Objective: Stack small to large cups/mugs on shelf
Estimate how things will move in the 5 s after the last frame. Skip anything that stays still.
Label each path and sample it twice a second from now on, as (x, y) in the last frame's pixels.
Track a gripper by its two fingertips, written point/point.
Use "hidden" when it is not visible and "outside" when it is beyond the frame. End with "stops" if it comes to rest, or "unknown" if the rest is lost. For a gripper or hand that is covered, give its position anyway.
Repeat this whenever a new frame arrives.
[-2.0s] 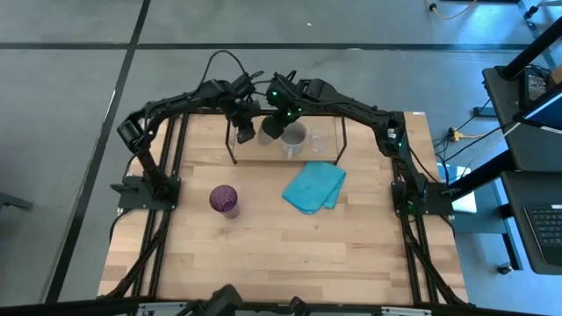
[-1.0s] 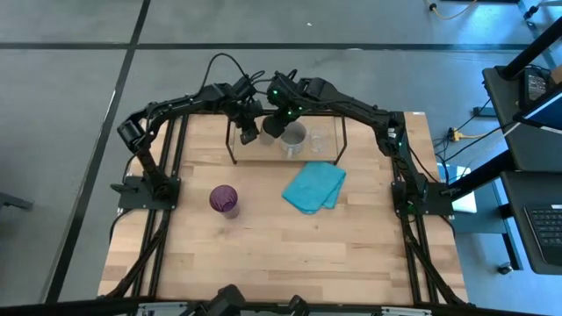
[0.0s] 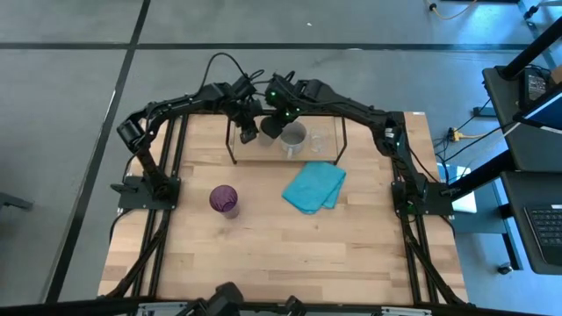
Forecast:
robot's left gripper: (259, 132)/(259, 132) (254, 134)/(254, 134) (255, 134)/(255, 134) (257, 132)/(257, 132) (257, 131)/(257, 131) (256, 131)/(256, 131) (252, 124)/(252, 124) (237, 123)/(237, 123) (217, 140)/(217, 141) (210, 161)/(211, 164) (208, 182)/(208, 186)
robot's right gripper: (275, 121)/(276, 121) (274, 119)/(274, 118) (273, 120)/(273, 119) (272, 119)/(273, 118) (269, 121)/(271, 119) (267, 121)/(272, 116) (268, 113)/(272, 108) (270, 109)/(274, 105) stops

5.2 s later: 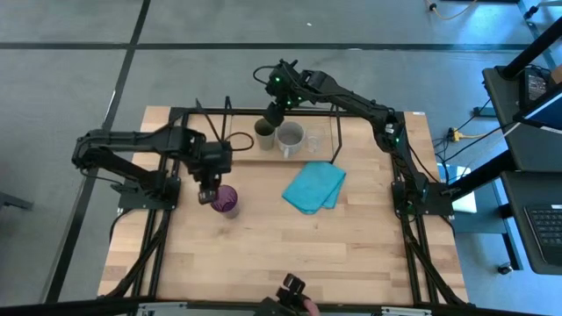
purple plastic cup: (225, 201) (225, 201) (224, 200) (223, 199) (223, 199) (223, 199) (223, 199) (223, 199) (225, 185) (230, 163) (235, 143)
robot's left gripper: (216, 187)/(216, 190) (220, 192)/(221, 196) (221, 188)/(222, 191) (221, 192)/(221, 192) (220, 178)/(220, 178) (216, 172)/(216, 179) (216, 180)/(217, 187) (218, 183)/(219, 190) (222, 184)/(222, 185) (221, 160)/(221, 160) (232, 127)/(232, 127)
robot's right gripper: (270, 110)/(275, 102) (271, 111)/(277, 103) (271, 111)/(277, 103) (271, 111)/(277, 103) (275, 115)/(281, 107) (275, 115)/(281, 107) (275, 115)/(281, 107) (275, 115)/(280, 107) (276, 115)/(281, 107) (284, 123)/(289, 115) (282, 134)/(288, 125)

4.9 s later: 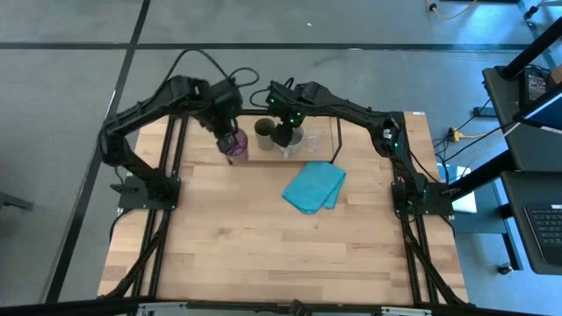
purple plastic cup: (234, 146) (235, 131) (241, 129) (241, 128) (243, 131) (239, 127) (241, 130) stops
robot's left gripper: (229, 132)/(229, 132) (230, 116)/(230, 116) (238, 114)/(238, 114) (238, 113)/(238, 113) (240, 116)/(240, 116) (234, 113)/(234, 113) (235, 116)/(235, 116) (236, 114)/(237, 115) (237, 115)/(238, 116) (235, 112)/(235, 113) (233, 102)/(234, 104)
robot's right gripper: (281, 133)/(286, 124) (282, 135)/(287, 126) (280, 111)/(287, 102) (289, 96)/(297, 88) (294, 82)/(303, 74) (296, 79)/(306, 71) (296, 78)/(306, 70) (296, 79)/(305, 72) (296, 80)/(305, 72) (296, 80)/(305, 72) (289, 104)/(296, 96)

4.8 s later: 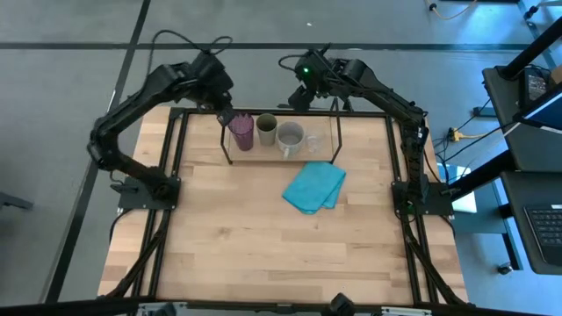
robot's left gripper: (231, 106)/(232, 107) (237, 104)/(237, 106) (248, 139)/(248, 141) (207, 151)/(206, 153) (201, 158)/(201, 159) (195, 159)/(194, 160) (196, 153)/(195, 155) (198, 149)/(198, 150) (199, 147)/(199, 149) stops
robot's right gripper: (300, 89)/(309, 81) (259, 128)/(261, 117) (250, 155)/(250, 143) (246, 168)/(248, 154) (231, 201)/(232, 184) (255, 198)/(252, 184) (307, 173)/(304, 161) (341, 167)/(340, 156) (354, 170)/(352, 160) stops

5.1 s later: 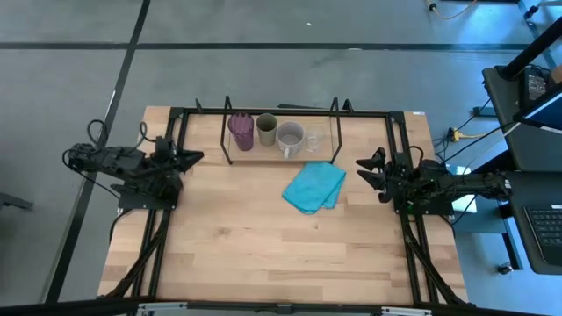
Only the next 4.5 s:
robot's left gripper: (204, 152)/(204, 154) (216, 170)/(216, 172) (221, 179)/(220, 180) stops

